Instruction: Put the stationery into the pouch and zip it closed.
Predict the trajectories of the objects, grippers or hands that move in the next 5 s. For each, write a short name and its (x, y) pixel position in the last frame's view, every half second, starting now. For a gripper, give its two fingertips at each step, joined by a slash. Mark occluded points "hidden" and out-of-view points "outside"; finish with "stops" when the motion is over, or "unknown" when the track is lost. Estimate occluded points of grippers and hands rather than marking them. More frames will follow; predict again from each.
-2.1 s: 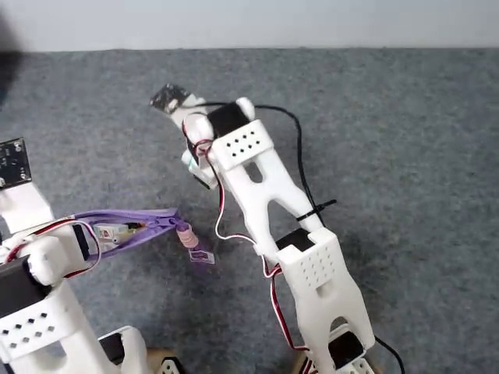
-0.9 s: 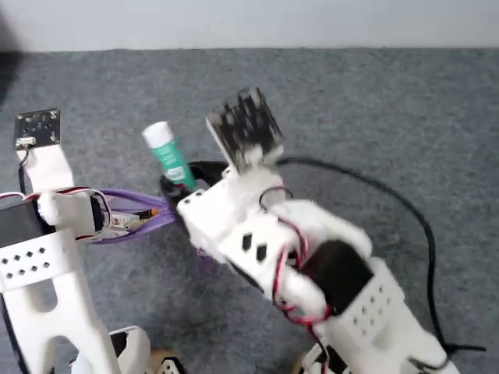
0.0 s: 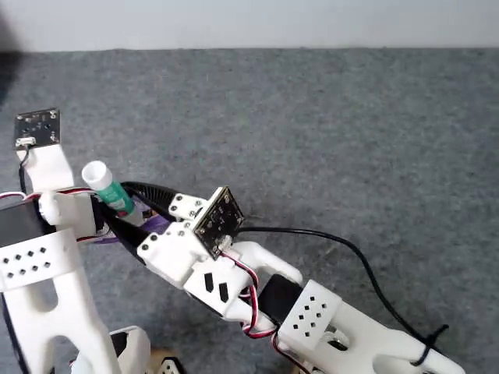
green and white glue stick: (112, 195) (119, 198) (125, 187) (121, 194) hidden (150, 215) (150, 215) (150, 214) (150, 213) (154, 206) (166, 206)
purple mesh zipper pouch: (121, 216) (121, 216) (121, 215) (121, 215) (123, 215) (125, 214) (126, 214) (127, 214) (128, 213) (138, 208) (155, 210)
left gripper: (77, 213)/(80, 219) (77, 213)/(80, 219) (77, 212)/(80, 218) (77, 212)/(80, 218) (77, 212)/(80, 218) (77, 212)/(80, 218) (77, 212)/(80, 218) (77, 212)/(80, 218) (77, 211)/(80, 218) (75, 204)/(103, 205) (52, 201)/(116, 186)
right gripper: (100, 203)/(122, 184) (107, 207)/(128, 188) (113, 195)/(133, 175) (114, 204)/(131, 180) (134, 207)/(158, 176) (179, 216)/(203, 188) (182, 215)/(202, 194) (185, 214)/(201, 201) (187, 212)/(200, 203) (193, 200)/(207, 192) (207, 184)/(221, 173)

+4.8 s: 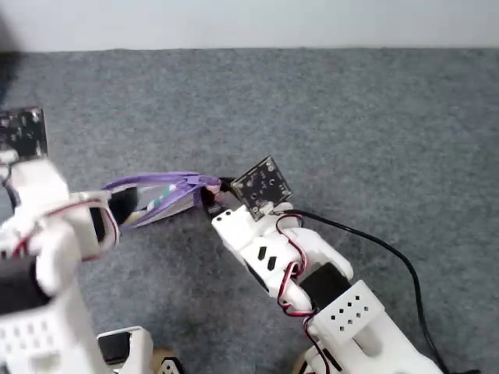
green and white glue stick: (161, 199) (173, 216) (186, 206) (182, 195) (201, 226) (217, 237) (223, 240) hidden hidden hidden hidden
purple mesh zipper pouch: (152, 201) (159, 224) (169, 217) (183, 199) (201, 206) (204, 205) (207, 203) (206, 212) (202, 228) (199, 243) (198, 248)
left gripper: (72, 196)/(137, 188) (22, 207)/(85, 183) (55, 231)/(99, 221) (160, 205)/(188, 210) (155, 209)/(183, 217) (148, 205)/(178, 212) (150, 210)/(180, 217) (142, 205)/(175, 211) (122, 190)/(164, 193) (102, 175)/(152, 175) (83, 163)/(137, 158)
right gripper: (203, 186)/(217, 178) (214, 181)/(227, 166) (220, 165)/(235, 153) (216, 142)/(232, 127) (214, 138)/(231, 122) (212, 131)/(229, 115) (215, 136)/(231, 121) (208, 156)/(224, 141) (192, 182)/(208, 166) (176, 208)/(192, 191) (172, 216)/(187, 198)

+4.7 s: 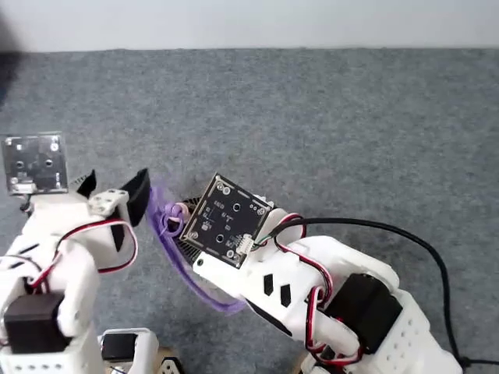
purple mesh zipper pouch: (198, 249) (198, 246) (199, 243) (201, 232) (210, 224) (206, 232) (203, 230) (210, 221) (213, 213) (199, 198) (190, 184)
left gripper: (94, 169)/(147, 168) (75, 159)/(131, 152) (71, 157)/(127, 149) (116, 186)/(161, 193) (129, 198)/(159, 205) (110, 158)/(141, 159) (117, 162)/(145, 162) (152, 199)/(168, 204) (172, 207)/(182, 213) (187, 205)/(197, 211) (194, 198)/(204, 205)
right gripper: (170, 218)/(186, 201) (173, 214)/(189, 197) (176, 211)/(191, 194) (185, 207)/(199, 189) (201, 190)/(216, 172) (187, 201)/(200, 182) (181, 207)/(192, 186) (195, 192)/(208, 172) (201, 168)/(215, 149) (194, 143)/(207, 123) (191, 142)/(204, 124)

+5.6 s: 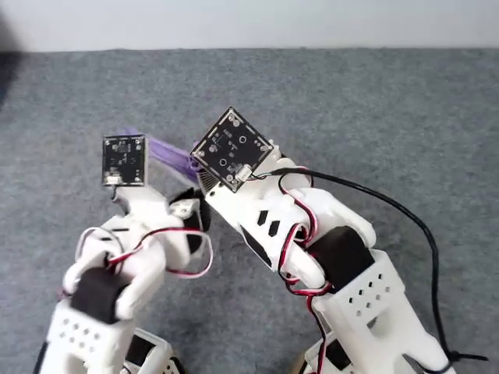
green and white glue stick: hidden hidden (180, 209) (175, 206) (167, 203) hidden hidden (198, 217) (207, 211) (217, 205) (232, 201)
purple mesh zipper pouch: (187, 170) (187, 195) (189, 192) (183, 182) (175, 176) (175, 193) (189, 207) (201, 221) (210, 217) (218, 209) (237, 203)
left gripper: (193, 187)/(202, 192) (119, 202)/(178, 204) (93, 194)/(152, 186) (120, 205)/(178, 205) (139, 210)/(196, 214) (108, 178)/(162, 168) (131, 135)/(172, 126) (146, 133)/(175, 127) (136, 169)/(167, 163) (147, 195)/(175, 192) (190, 178)/(211, 176)
right gripper: (195, 161)/(208, 145) (195, 165)/(208, 149) (195, 164)/(208, 148) (189, 144)/(201, 126) (185, 129)/(196, 109) (197, 157)/(207, 137) (206, 206)/(214, 185) (216, 214)/(225, 194) (230, 210)/(241, 191) (241, 207)/(253, 188) (252, 219)/(265, 200)

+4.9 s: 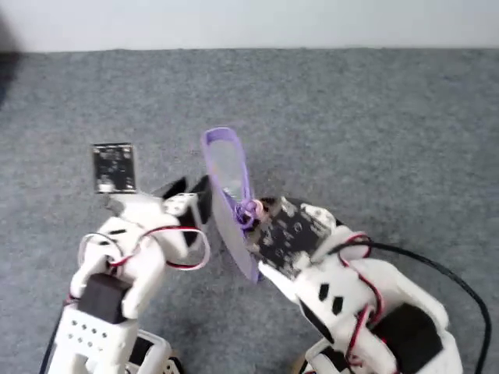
purple mesh zipper pouch: (232, 203) (255, 204) (254, 197) (252, 194) (254, 188) (258, 176) (263, 164) (263, 161) (260, 163) stops
left gripper: (186, 177)/(208, 175) (206, 182)/(224, 184) (212, 209)/(257, 222) (240, 220)/(277, 242) (247, 213)/(276, 236) (239, 198)/(268, 212) (231, 183)/(260, 189) (234, 181)/(260, 185) (245, 192)/(266, 197) (240, 184)/(271, 194) (237, 182)/(263, 189)
right gripper: (248, 218)/(260, 199) (267, 222)/(283, 206) (263, 202)/(281, 186) (262, 200)/(280, 182) (265, 201)/(282, 184) (272, 202)/(288, 187) (279, 204)/(295, 191) (271, 206)/(286, 195) (271, 206)/(288, 194) (275, 211)/(290, 199) (276, 207)/(292, 194)

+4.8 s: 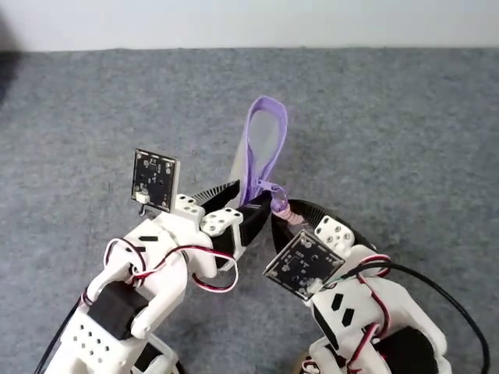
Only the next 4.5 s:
green and white glue stick: hidden hidden hidden hidden hidden (313, 192) (307, 186) (298, 185) (295, 188) (295, 196)
purple mesh zipper pouch: (257, 161) (257, 162) (258, 166) (267, 169) (286, 168) (306, 168) (293, 165) (277, 167) (274, 168) (274, 179)
left gripper: (239, 180)/(271, 191) (233, 184)/(252, 185) (232, 191)/(247, 194) (222, 191)/(235, 195) (199, 179)/(209, 183) (176, 168)/(183, 171) (155, 153)/(162, 155) (153, 150)/(186, 150) (201, 157)/(255, 176) (211, 153)/(264, 175)
right gripper: (274, 213)/(288, 199) (281, 199)/(296, 187) (298, 170)/(314, 154) (323, 149)/(339, 134) (359, 143)/(376, 131) (396, 137)/(412, 129) (359, 126)/(376, 114) (324, 129)/(342, 113) (324, 132)/(342, 115) (324, 153)/(341, 136)

